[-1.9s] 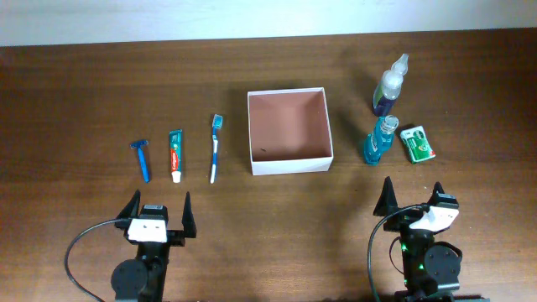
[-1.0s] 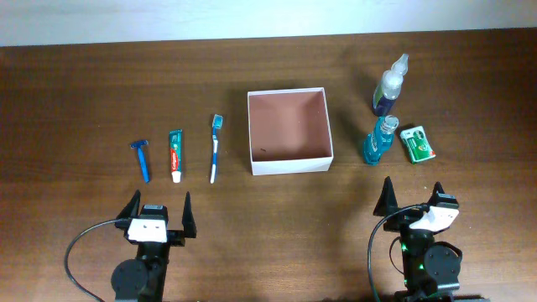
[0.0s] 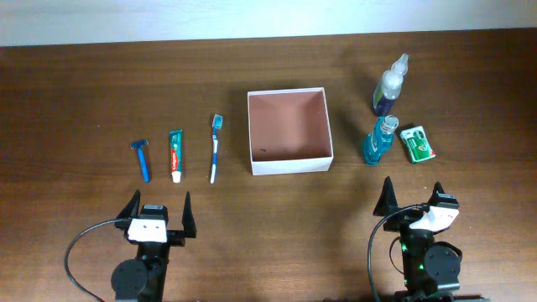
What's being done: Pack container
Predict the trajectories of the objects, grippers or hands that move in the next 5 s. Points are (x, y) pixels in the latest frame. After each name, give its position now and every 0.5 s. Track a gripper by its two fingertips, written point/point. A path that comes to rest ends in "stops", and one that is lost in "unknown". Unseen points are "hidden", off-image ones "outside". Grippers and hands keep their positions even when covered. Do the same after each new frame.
robot's left gripper: (140, 192)/(186, 194) (140, 192)/(186, 194) (139, 192)/(185, 193) (119, 181)/(172, 181) (124, 171)/(175, 175) (126, 147)/(170, 143) (114, 158)/(153, 145) (127, 169)/(163, 155) (124, 166)/(159, 153) (125, 168)/(158, 158) (132, 169)/(156, 162)

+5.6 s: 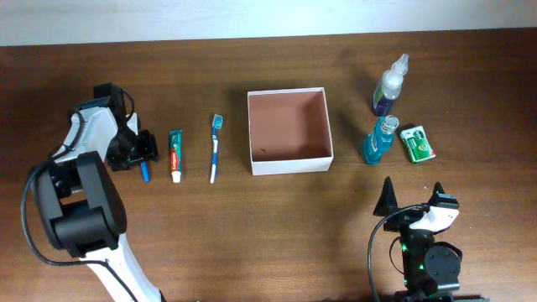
blue razor: (142, 160) (141, 154) (137, 137) (162, 102) (244, 97) (267, 119) (263, 129) (260, 132) stops
robot's left gripper: (132, 168)/(156, 161) (135, 169)/(152, 163) (145, 167)/(146, 167) (152, 101)/(153, 100) (263, 97)/(265, 96) (268, 122)/(270, 122) (264, 133)/(266, 133) (258, 133)/(263, 133) (258, 130)/(268, 130) (242, 81)/(266, 80) (218, 100)/(241, 101)

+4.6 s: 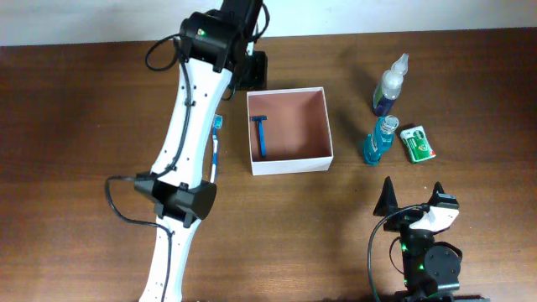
blue and white toothbrush: (215, 148) (215, 148) (215, 148) (215, 148) (215, 148) (215, 148) (215, 148) (216, 148) (217, 124) (255, 106) (276, 122)
robot's left gripper: (237, 83)/(261, 83) (207, 100)/(230, 100) (210, 127)/(232, 127) (213, 145)/(234, 144) (212, 151)/(233, 150) (208, 148)/(228, 146) (208, 149)/(228, 148) (218, 149)/(220, 149) (217, 122)/(218, 122) (266, 99)/(268, 99) (279, 112)/(281, 112)

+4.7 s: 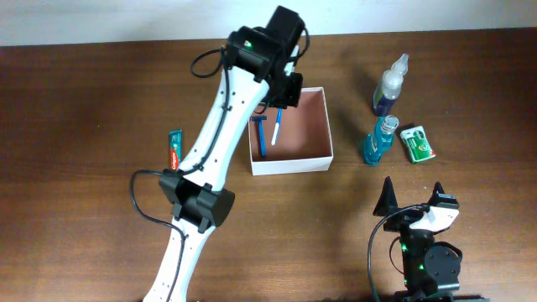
blue and white toothbrush: (280, 111) (274, 129) (274, 129) (274, 132) (275, 134) stops
robot's left gripper: (282, 101)/(284, 102) (276, 124)/(277, 125) (277, 122)/(279, 122) (276, 127)/(278, 127) (274, 136)/(276, 137) (270, 138)/(277, 140) (270, 110)/(291, 116) (215, 63)/(240, 65) (183, 76)/(207, 75) (164, 117)/(186, 112) (169, 143)/(191, 137)

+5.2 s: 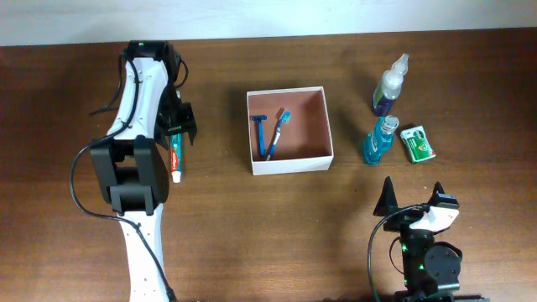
teal and red toothpaste tube: (175, 155) (175, 155) (175, 155) (175, 155) (175, 155) (175, 155) (176, 155) (177, 155) (181, 146) (190, 127) (232, 119)
robot's left gripper: (171, 149)/(192, 144) (171, 153)/(192, 148) (169, 162)/(190, 156) (170, 164)/(190, 159) (170, 167)/(191, 162) (170, 170)/(191, 165) (171, 170)/(190, 165) (178, 167)/(185, 165) (178, 164)/(181, 163) (192, 136)/(196, 135) (233, 126)/(237, 126)

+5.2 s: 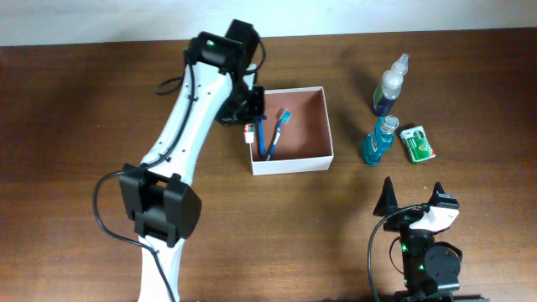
blue and white toothbrush: (279, 134) (279, 134) (279, 134) (281, 134) (293, 133) stops
teal and red toothpaste tube: (248, 117) (265, 111) (265, 123) (266, 134) (278, 140) stops
robot's left gripper: (250, 123)/(253, 123) (266, 115)/(270, 115) (266, 129)/(270, 128) (263, 141)/(268, 141) (263, 140)/(269, 140) (250, 96)/(272, 95) (149, 83)/(190, 72) (118, 87)/(159, 72) stops
robot's right gripper: (388, 178)/(430, 184) (388, 178)/(430, 184) (388, 178)/(431, 184) (388, 178)/(431, 184) (388, 178)/(430, 184) (388, 178)/(431, 184) (388, 178)/(430, 184) (388, 178)/(430, 184) (394, 172)/(437, 177) (415, 158)/(474, 161) (410, 106)/(469, 93)

